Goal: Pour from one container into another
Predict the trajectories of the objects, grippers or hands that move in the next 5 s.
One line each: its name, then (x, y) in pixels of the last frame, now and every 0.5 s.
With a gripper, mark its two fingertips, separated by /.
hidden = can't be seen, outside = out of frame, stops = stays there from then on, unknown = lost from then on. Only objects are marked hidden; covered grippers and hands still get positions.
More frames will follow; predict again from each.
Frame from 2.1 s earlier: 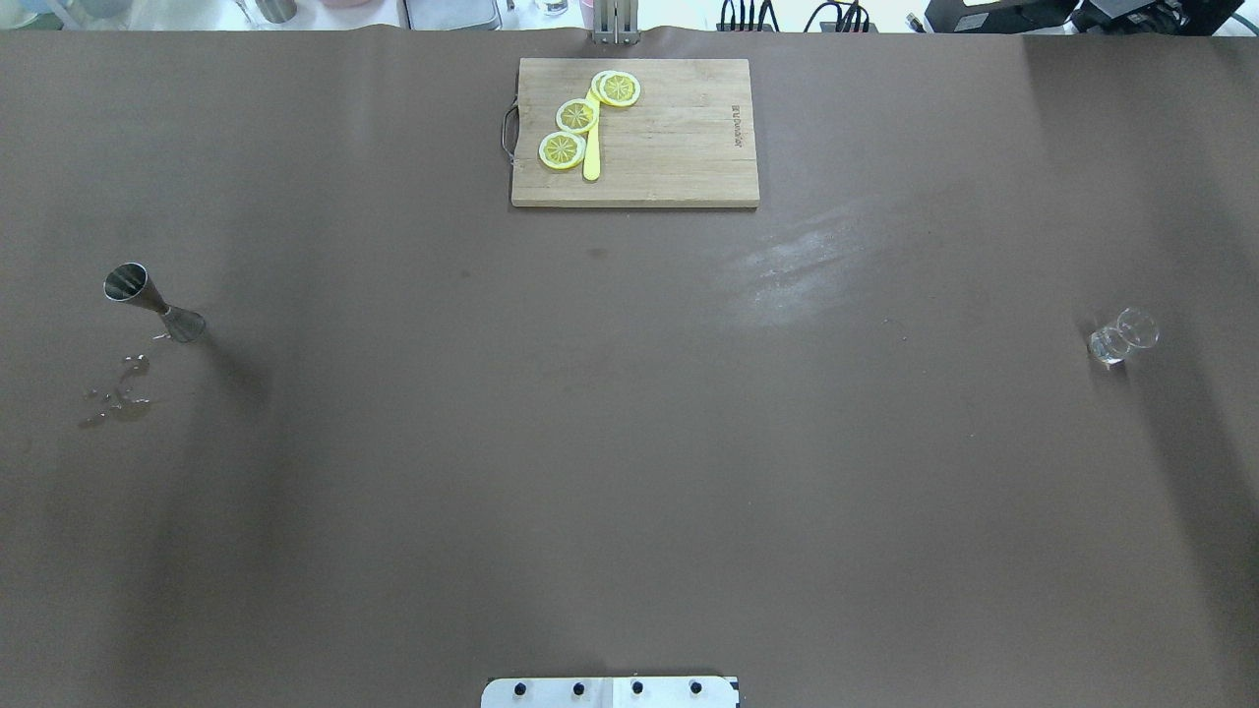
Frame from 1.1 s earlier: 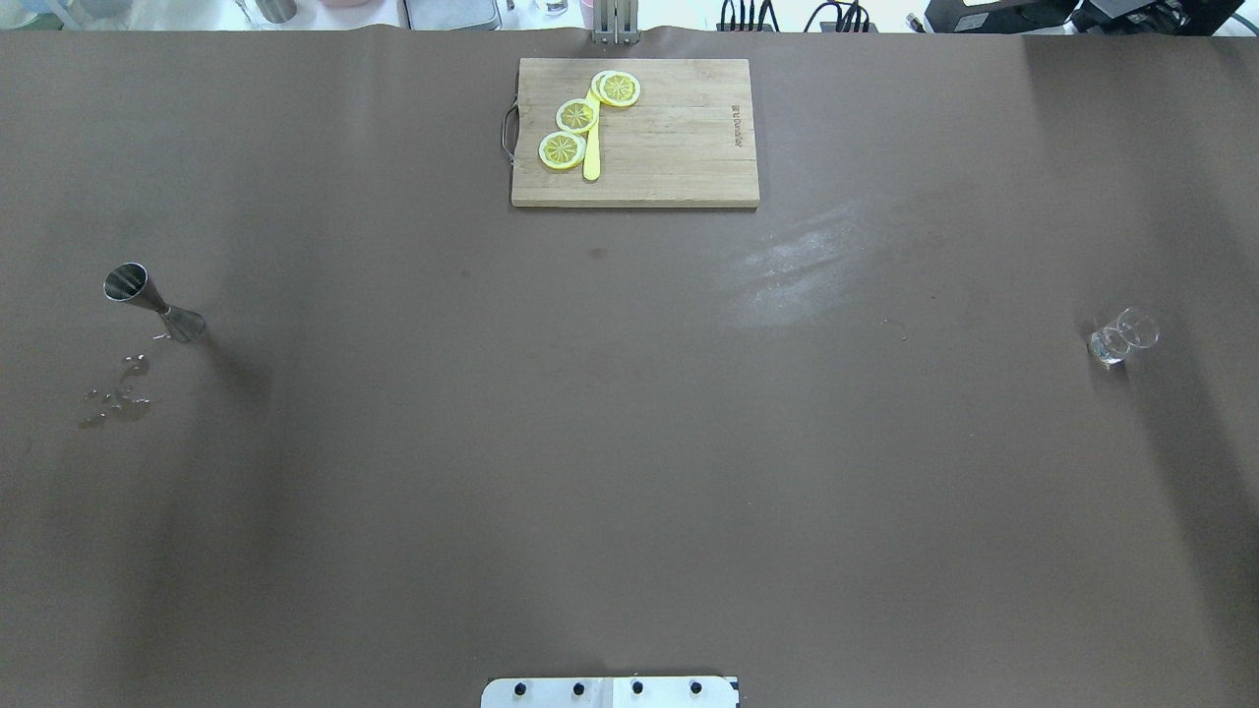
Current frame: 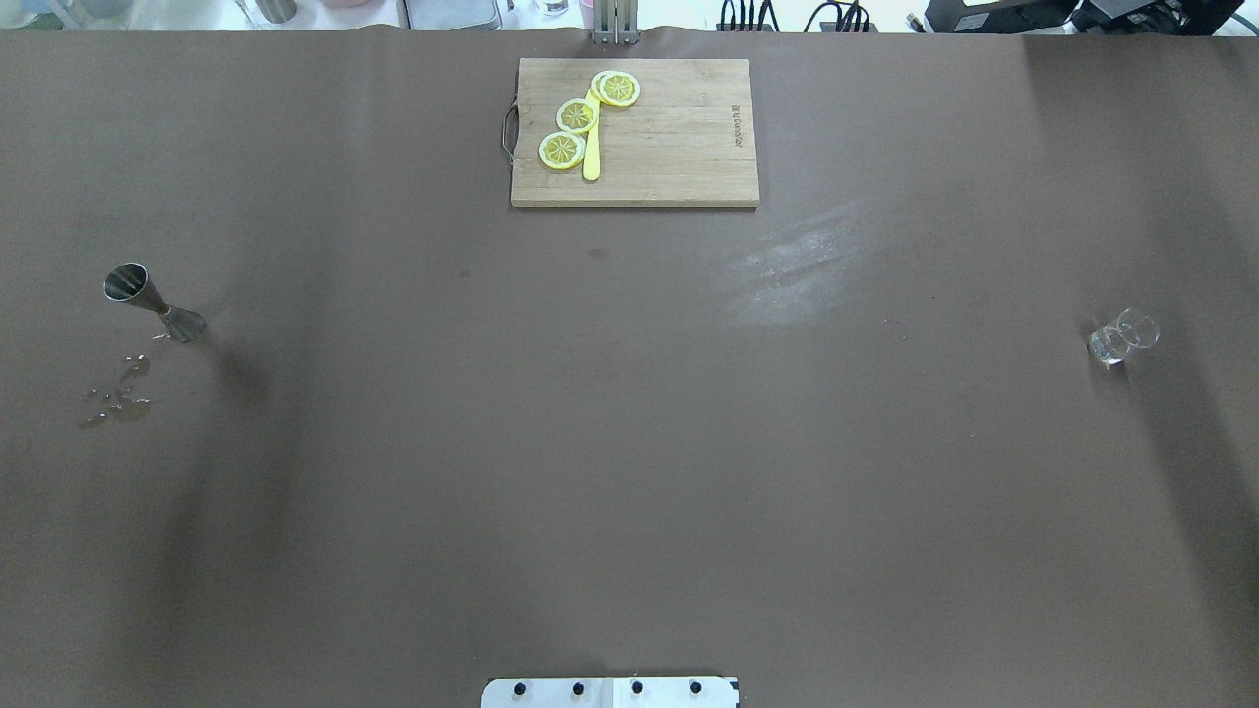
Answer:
robot's left gripper: outside outside outside outside outside outside outside/(57, 254) (8, 293)/(88, 272) (34, 281)/(115, 272) (26, 274)/(113, 271) (81, 293)/(163, 290)
robot's right gripper: outside outside outside outside outside outside (1257, 264)/outside outside (1222, 320)/outside (1143, 340)/(1219, 337) (1117, 349)/(1185, 338)

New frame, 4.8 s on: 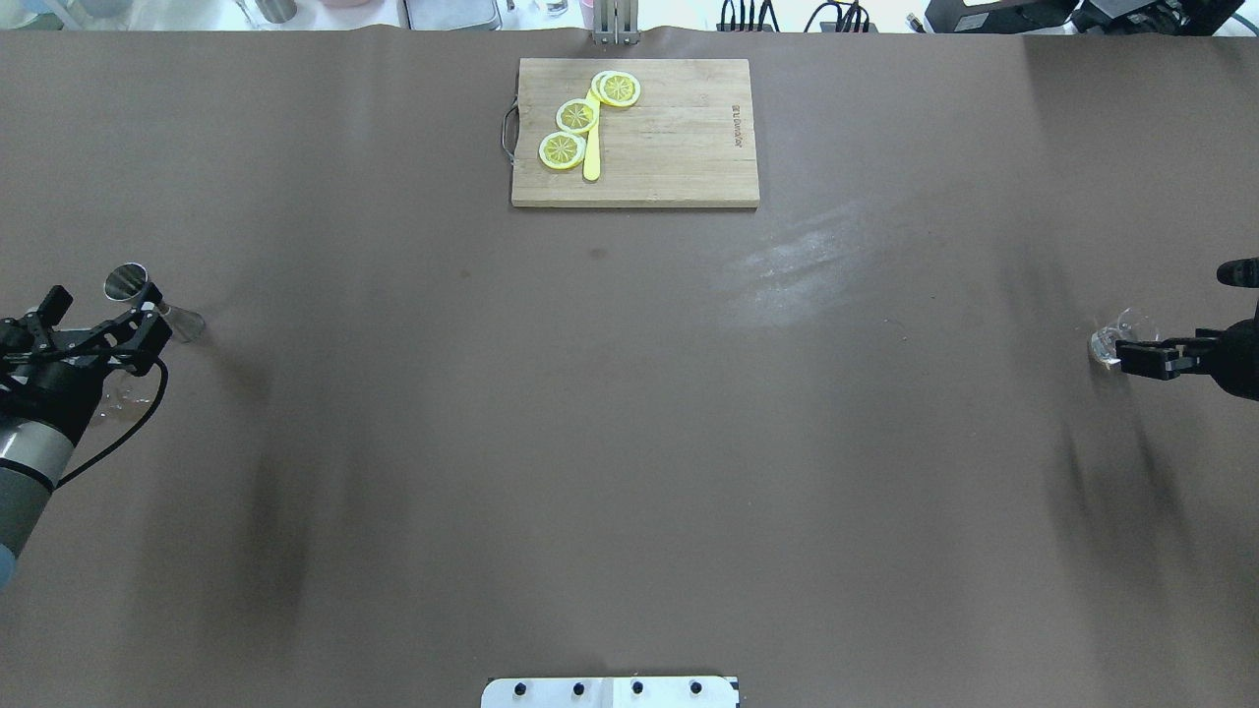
robot's left gripper: (67, 288)/(152, 286) (85, 299)/(164, 292) (93, 305)/(169, 296) (91, 300)/(166, 289) (93, 293)/(167, 281) (99, 281)/(172, 267) (112, 278)/(183, 262) (123, 277)/(190, 262) stops
robot's right gripper: (1120, 348)/(1193, 338) (1127, 358)/(1199, 347) (1123, 362)/(1189, 349) (1086, 356)/(1152, 338) (1081, 353)/(1147, 333) (1084, 347)/(1150, 328) (1090, 339)/(1149, 323) (1092, 334)/(1139, 321) (1088, 327)/(1127, 316) stops

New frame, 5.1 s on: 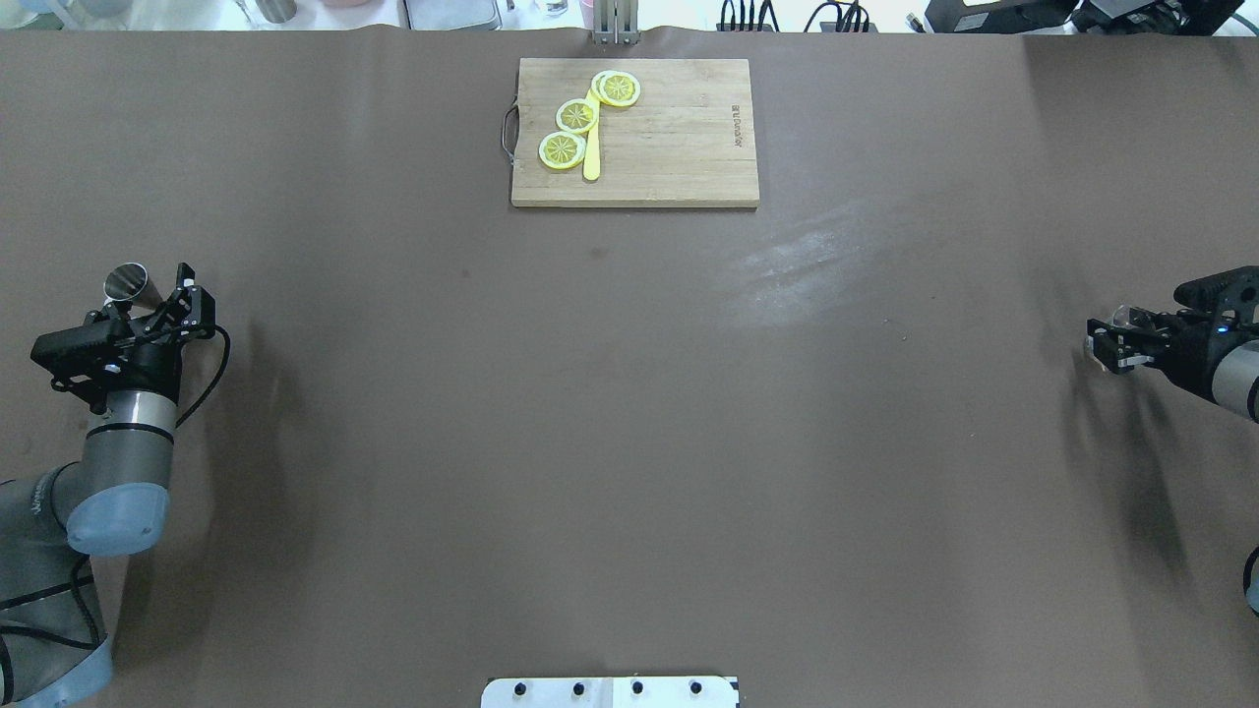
steel jigger: (155, 303) (155, 303) (155, 303) (155, 303) (155, 301) (154, 299) (166, 296) (203, 294) (277, 293) (376, 298) (482, 316)
small clear glass measuring cup: (1119, 334) (1115, 329) (1097, 323) (1053, 332) (1032, 338) (1022, 343) (1019, 344) (1016, 346) (978, 358) (946, 344) (915, 333)
robot's left gripper: (130, 278)/(187, 266) (131, 283)/(188, 271) (138, 284)/(184, 274) (149, 285)/(175, 280) (151, 288)/(173, 284) (155, 287)/(172, 284) (171, 282)/(187, 279) (210, 281)/(226, 278) (276, 286)/(293, 286) (381, 296)/(397, 302) (485, 326)/(498, 337)
robot's right gripper: (1089, 325)/(1127, 315) (1087, 320)/(1125, 310) (1065, 315)/(1102, 302) (1017, 326)/(1050, 307) (988, 347)/(1018, 325) (982, 351)/(1011, 326) (982, 351)/(1011, 326) (980, 352)/(1008, 327) (941, 369)/(967, 342) (910, 357)/(934, 322) (882, 354)/(902, 314)

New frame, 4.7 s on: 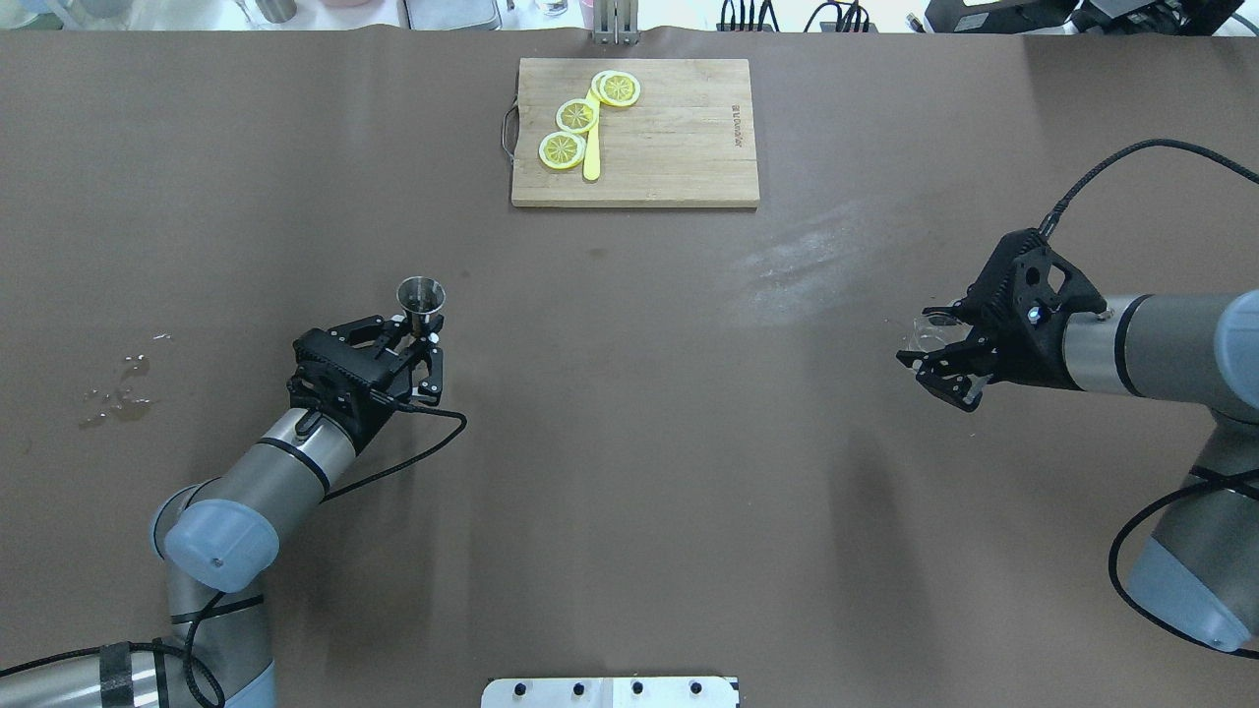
steel jigger: (425, 309) (523, 321) (573, 345) (615, 357) (657, 366) (683, 369) (702, 378) (713, 391) stops
small clear glass measuring cup: (934, 338) (901, 329) (873, 317) (840, 311) (804, 307) (783, 331) (769, 355) (766, 386) (773, 409) stops
robot's left gripper: (425, 309)/(440, 318) (523, 329)/(534, 343) (566, 350)/(574, 366) (616, 375)/(620, 392) (649, 374)/(653, 392) (672, 374)/(675, 391) (694, 385)/(698, 403) (705, 398)/(708, 416) stops
robot's right gripper: (900, 355)/(923, 318) (869, 351)/(889, 309) (849, 342)/(865, 298) (827, 318)/(837, 271) (791, 338)/(800, 292) (771, 369)/(777, 323) (756, 391)/(763, 347) (747, 407)/(755, 364) (746, 426)/(754, 384) stops

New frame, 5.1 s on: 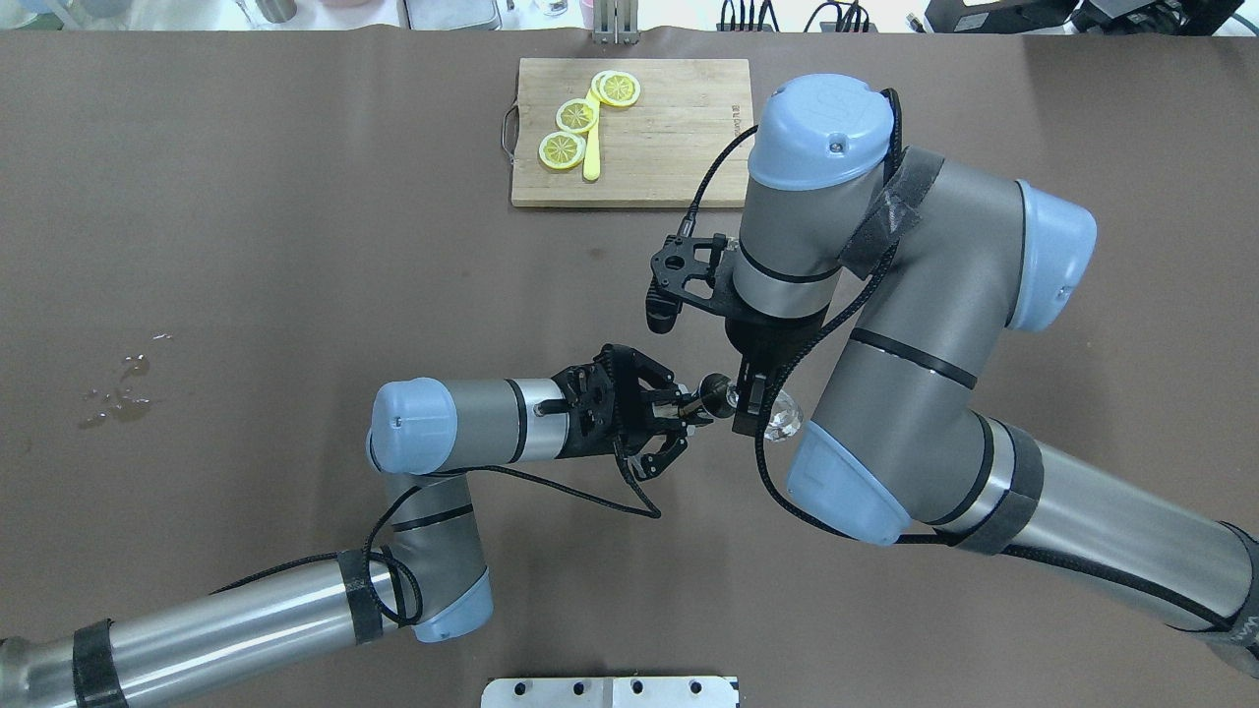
steel jigger: (716, 395) (712, 395) (712, 395) (712, 395) (712, 395) (712, 395) (712, 395) (712, 395) (704, 387) (669, 377) (573, 379)
small clear glass measuring cup: (765, 411) (753, 404) hidden hidden hidden hidden hidden (824, 316) (934, 269) (1040, 256) (1129, 266)
robot's left gripper: (706, 403)/(709, 421) (703, 404)/(707, 422) (703, 404)/(706, 422) (703, 405)/(707, 423) (703, 404)/(707, 422) (703, 404)/(707, 422) (703, 404)/(707, 421) (705, 402)/(708, 420) (703, 393)/(707, 411) (676, 382)/(680, 401) (586, 384)/(591, 403)
robot's right gripper: (744, 431)/(752, 389) (738, 429)/(746, 387) (737, 425)/(745, 384) (734, 422)/(742, 381) (735, 421)/(742, 381) (735, 418)/(741, 376) (741, 406)/(747, 363) (810, 357)/(815, 314) (915, 299)/(927, 257) (1012, 276)/(1031, 238) (1093, 279)/(1115, 244)

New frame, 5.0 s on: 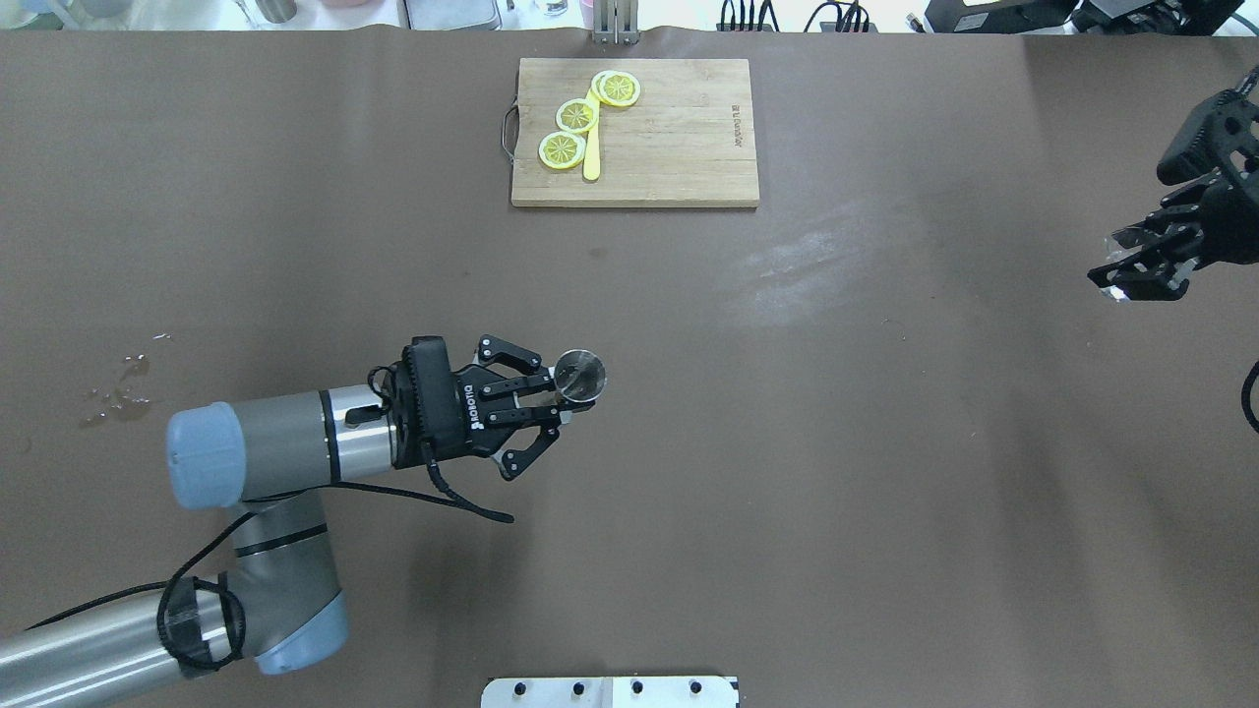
steel jigger: (578, 378) (426, 408) (317, 414) (214, 418) (160, 387) (129, 340) (114, 307) (103, 289) (83, 280) (83, 271) (107, 253)
small clear glass measuring cup: (1127, 265) (1180, 271) (1190, 285) (1195, 300) (1189, 315) (1178, 331) (1170, 340) stops
robot's left gripper: (590, 384)/(595, 403) (451, 407)/(457, 427) (318, 430)/(324, 450) (235, 411)/(244, 431) (209, 386)/(219, 405) (164, 325)/(181, 339) (136, 292)/(157, 302) (116, 279)/(139, 285) (93, 275)/(116, 276) (82, 264)/(103, 261) (98, 248)/(118, 242)
robot's right gripper: (1091, 279)/(1113, 244) (1151, 276)/(1175, 244) (1168, 286)/(1192, 258) (1168, 297)/(1192, 270) (1156, 318)/(1179, 291) (1148, 332)/(1171, 304) (1143, 341)/(1166, 313) (1140, 342)/(1163, 315) (1140, 351)/(1171, 312) (1143, 360)/(1182, 311) (1173, 385)/(1211, 335)

